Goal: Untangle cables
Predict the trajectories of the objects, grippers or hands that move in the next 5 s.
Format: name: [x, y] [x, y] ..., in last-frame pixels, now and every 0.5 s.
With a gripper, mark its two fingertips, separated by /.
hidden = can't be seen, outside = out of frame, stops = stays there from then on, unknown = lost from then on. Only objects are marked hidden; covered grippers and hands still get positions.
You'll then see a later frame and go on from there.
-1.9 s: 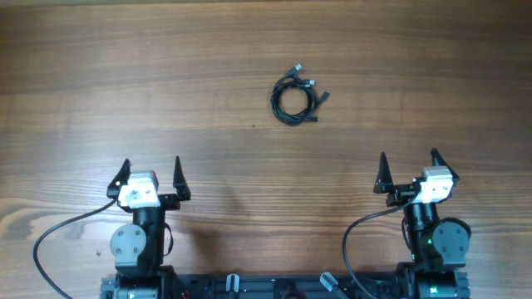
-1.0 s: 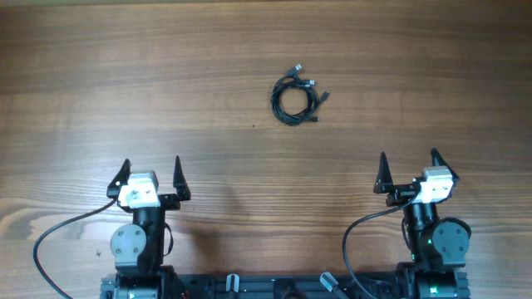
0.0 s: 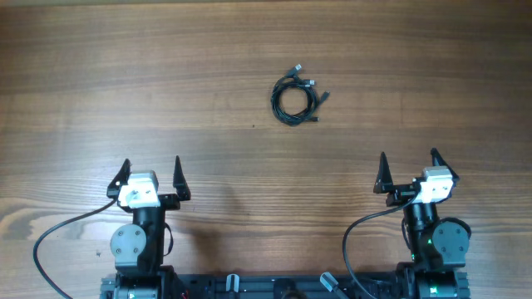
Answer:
robot's left gripper: [129, 160]/[176, 157] [129, 160]/[176, 157] [137, 158]/[183, 159] [135, 158]/[181, 158] [116, 131]/[170, 132] [111, 118]/[167, 120] [110, 113]/[167, 117] [147, 106]/[193, 109] [186, 87]/[229, 97] [227, 84]/[266, 93] [222, 79]/[262, 86]
robot's right gripper: [384, 154]/[430, 150] [384, 154]/[430, 150] [384, 154]/[430, 150] [384, 154]/[430, 150] [383, 154]/[430, 150] [383, 154]/[430, 150] [382, 158]/[430, 151] [395, 147]/[453, 123] [375, 103]/[421, 85] [379, 90]/[423, 93] [388, 82]/[435, 85]

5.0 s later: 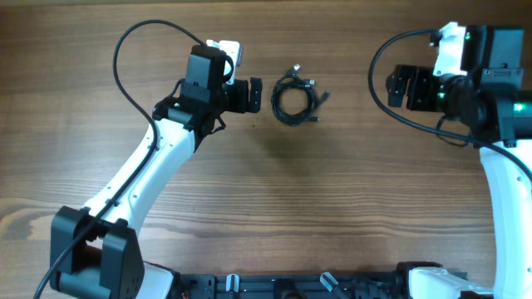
tangled black USB cables: [296, 99] [296, 99] [296, 99] [296, 99] [296, 99] [295, 99] [293, 102] [289, 99] [283, 87] [276, 76] [287, 77]
robot's left gripper: [222, 79]/[262, 86] [241, 86]/[280, 95] [269, 95]/[303, 107] [266, 100]/[296, 113] [264, 99]/[288, 109] [273, 101]/[290, 108] [292, 107]/[292, 107] [247, 69]/[247, 69] [253, 46]/[253, 46] [259, 49]/[259, 49] [258, 49]/[258, 49]
robot's right gripper: [388, 82]/[435, 85] [385, 91]/[432, 95] [389, 67]/[437, 65] [380, 65]/[426, 56] [380, 64]/[426, 57] [381, 61]/[426, 54] [382, 62]/[428, 55] [367, 74]/[408, 68] [303, 85]/[324, 72] [288, 70]/[300, 63] [301, 68]/[302, 67]

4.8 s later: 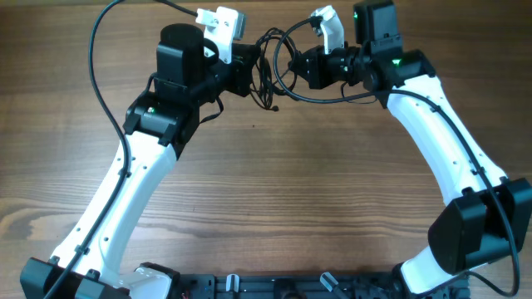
tangled black USB cables: [273, 70] [307, 89] [342, 108] [350, 111] [349, 112] [346, 114] [346, 114] [345, 115] [345, 115] [345, 114] [337, 104]
robot's left gripper: [259, 49]/[259, 49] [216, 40]/[216, 40] [190, 53]/[213, 54] [225, 69]/[248, 71] [231, 73]/[251, 75] [231, 74]/[251, 76] [230, 74]/[251, 76] [229, 74]/[252, 76] [229, 75]/[252, 77] [236, 82]/[263, 86] [273, 79]/[288, 94]
robot's right gripper: [291, 65]/[291, 65] [385, 79]/[386, 79] [416, 94]/[417, 94] [395, 50]/[396, 50] [323, 86]/[362, 68] [342, 92]/[382, 100] [339, 90]/[371, 109] [350, 80]/[368, 88] [358, 91]/[368, 96] [343, 68]/[343, 68] [347, 72]/[348, 72]

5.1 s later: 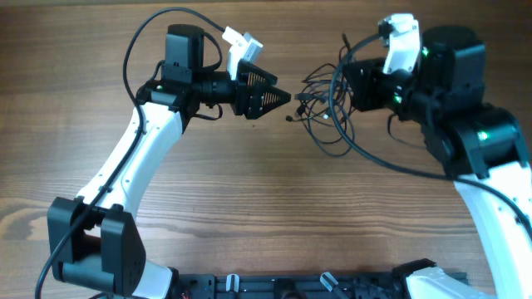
tangled black USB cables: [329, 101] [308, 88] [314, 85] [313, 82] [317, 82] [335, 84] [353, 86] [348, 106] [343, 127] [327, 142] [329, 140]
robot's left gripper: [279, 81]/[290, 98] [283, 84]/[290, 106] [289, 92]/[295, 109] [301, 100]/[301, 100] [235, 74]/[235, 74] [150, 64]/[150, 64] [67, 64]/[67, 64] [44, 75]/[49, 73] [129, 66]/[145, 64] [148, 68]/[166, 66] [192, 70]/[212, 73]
robot's right gripper: [344, 66]/[345, 66] [314, 51]/[315, 51] [312, 51]/[312, 51] [310, 52]/[310, 52] [354, 71]/[354, 71] [395, 77]/[395, 77] [501, 94]/[502, 94] outside [317, 83]/[318, 83] [296, 102]/[330, 95] [327, 102]/[352, 101]

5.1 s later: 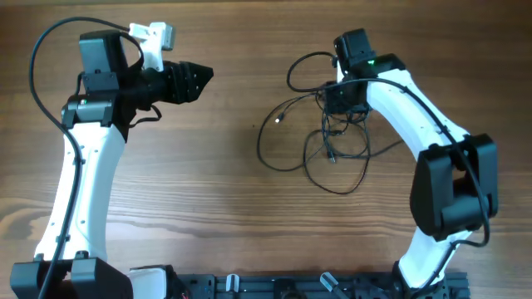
tangled black USB cables: [329, 140] [329, 137] [335, 125] [331, 133] [346, 131] [353, 130] [352, 129] [347, 122] [353, 123] [357, 126] [347, 127]
robot's left gripper: [191, 69]/[212, 72] [214, 84]/[236, 87] [298, 95]/[307, 106] [303, 94]/[313, 105] [313, 106]/[324, 118] [274, 95]/[288, 102] [267, 94]/[280, 99] [266, 99]/[280, 104] [283, 98]/[292, 108] stops
robot's right gripper: [330, 106]/[347, 105] [335, 104]/[335, 104] [332, 66]/[332, 66] [327, 60]/[327, 60] [393, 52]/[393, 52] [367, 88]/[400, 97] [363, 117]/[375, 125] [355, 93]/[355, 93] [373, 19]/[374, 19] [414, 36]/[414, 36] [319, 69]/[360, 69]

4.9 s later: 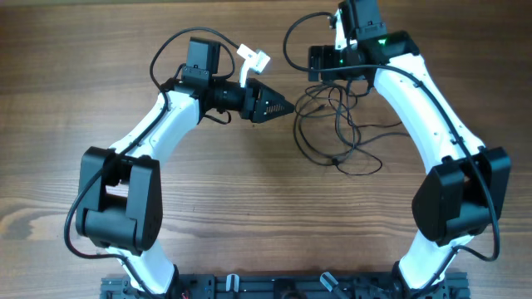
tangled black USB cables: [347, 127] [346, 128] [345, 129] [345, 128] [345, 126] [345, 126] [344, 119] [339, 96] [334, 111] [329, 115] [329, 115]
robot's left gripper: [286, 100]/[294, 109] [286, 102]/[294, 110] [286, 103]/[294, 110] [285, 104]/[293, 112] [285, 104]/[293, 111] [285, 104]/[293, 111] [285, 104]/[293, 111] [312, 89]/[310, 108] [339, 70]/[342, 94] [317, 50]/[330, 68] [322, 60]/[334, 75]
robot's right gripper: [311, 67]/[351, 66] [326, 84]/[365, 89] [330, 100]/[343, 101] [335, 83]/[341, 84] [335, 78]/[353, 78] [332, 93]/[345, 94] [348, 71]/[348, 71] [369, 58]/[370, 58] [350, 72]/[350, 72] [345, 76]/[346, 76] [344, 74]/[344, 74]

